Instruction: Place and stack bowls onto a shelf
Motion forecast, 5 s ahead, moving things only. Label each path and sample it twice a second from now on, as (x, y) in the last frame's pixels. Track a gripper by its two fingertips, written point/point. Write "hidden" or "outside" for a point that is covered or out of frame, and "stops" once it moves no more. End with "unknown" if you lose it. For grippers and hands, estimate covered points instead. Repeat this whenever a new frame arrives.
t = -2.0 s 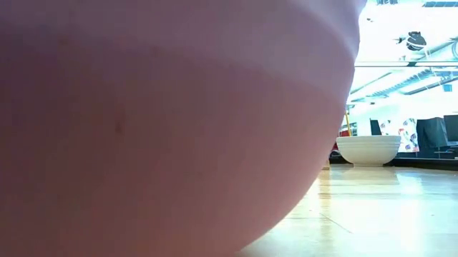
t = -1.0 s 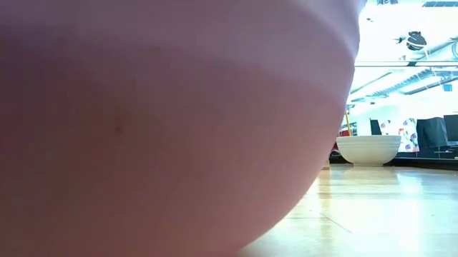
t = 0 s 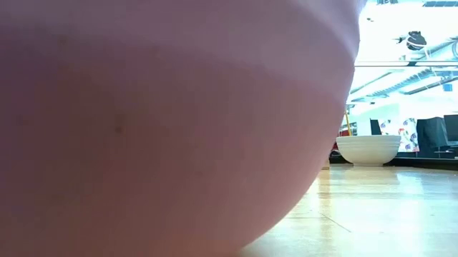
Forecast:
pink bowl: (147, 107) (147, 107) (150, 108) (153, 109) (152, 102) (162, 81) (181, 56) (200, 31) (200, 65) (205, 98) (199, 114)
robot's left gripper: (238, 3)/outside (253, 55)/(264, 41) (202, 82)/(202, 75) (201, 97)/(201, 90) (187, 143)/(188, 138) (203, 146)/(203, 146) (206, 33)/(207, 33) (182, 37)/(182, 37) (183, 63)/(183, 63) (191, 97)/(191, 97) (186, 114)/(186, 114)

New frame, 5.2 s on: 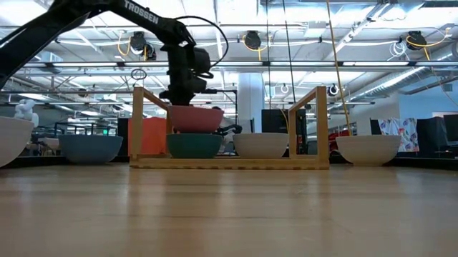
robot's left gripper: (183, 116)/(183, 116) (182, 117)/(183, 117) (183, 119)/(185, 119) (184, 119)/(184, 119) (182, 119)/(185, 119) (181, 118)/(184, 118) (183, 113)/(186, 112) (189, 112)/(190, 112) (182, 113)/(185, 112) (183, 111)/(186, 110) (190, 110)/(193, 109)

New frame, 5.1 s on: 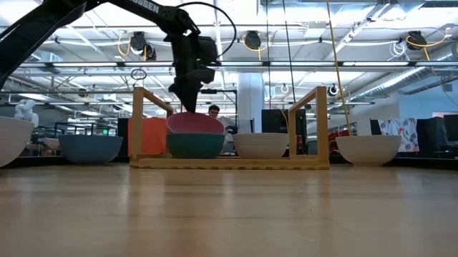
robot's left gripper: (190, 108)/(193, 107) (200, 91)/(202, 91) (203, 97)/(203, 97) (204, 107)/(204, 107) (205, 113)/(205, 113) (207, 122)/(207, 122) (205, 86)/(205, 86) (190, 62)/(191, 62) (199, 80)/(199, 80) (200, 103)/(200, 103) (199, 110)/(199, 110)

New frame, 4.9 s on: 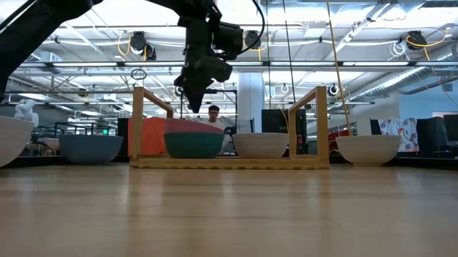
white ribbed bowl: (368, 150) (368, 150) (368, 150) (368, 150) (368, 150) (368, 150) (368, 150) (368, 150) (368, 150) (364, 135) (354, 98)
robot's left gripper: (198, 109)/(199, 109) (195, 120)/(195, 120) (196, 108)/(196, 108) (198, 44)/(198, 44) (182, 0)/(182, 0) outside stops
robot's right gripper: outside outside outside outside (352, 3)/(352, 6) (346, 38)/(351, 39) (343, 83)/(349, 84) (354, 114)/(360, 116) (362, 133)/(366, 135) (363, 144)/(364, 144) (364, 114)/(364, 114)

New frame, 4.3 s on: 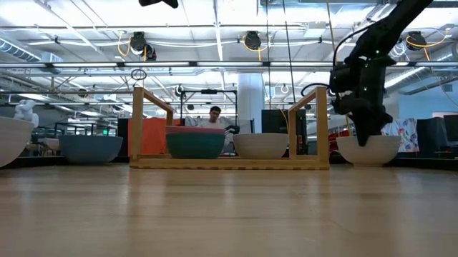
white ribbed bowl: (368, 150) (358, 113) (348, 75) (323, 54) (281, 64) (261, 90) (260, 117) (266, 135) (265, 139) stops
robot's left gripper: outside outside outside outside outside outside outside outside outside (169, 2)/(169, 1) outside
robot's right gripper: (361, 143)/(365, 144) (366, 134)/(366, 134) (356, 80)/(356, 80) (313, 37)/(313, 37) (271, 48)/(271, 48) (259, 82)/(259, 82) (261, 111)/(261, 111) (272, 130)/(272, 130) (276, 135)/(275, 135) (273, 105)/(269, 106) (278, 38)/(275, 40)

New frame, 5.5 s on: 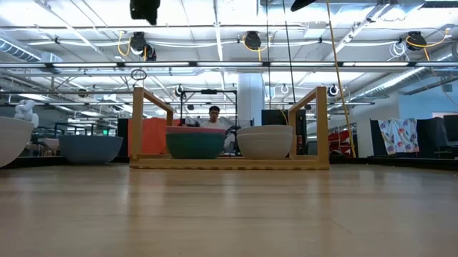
cream bowl: hidden hidden hidden hidden hidden hidden hidden hidden hidden (63, 14) (152, 20)
robot's left gripper: (153, 19)/(154, 12) (97, 45)/(100, 39) outside outside outside outside outside outside outside (60, 52)/(60, 52) (172, 31)/(172, 30)
robot's right gripper: (291, 7)/(291, 9) outside stops

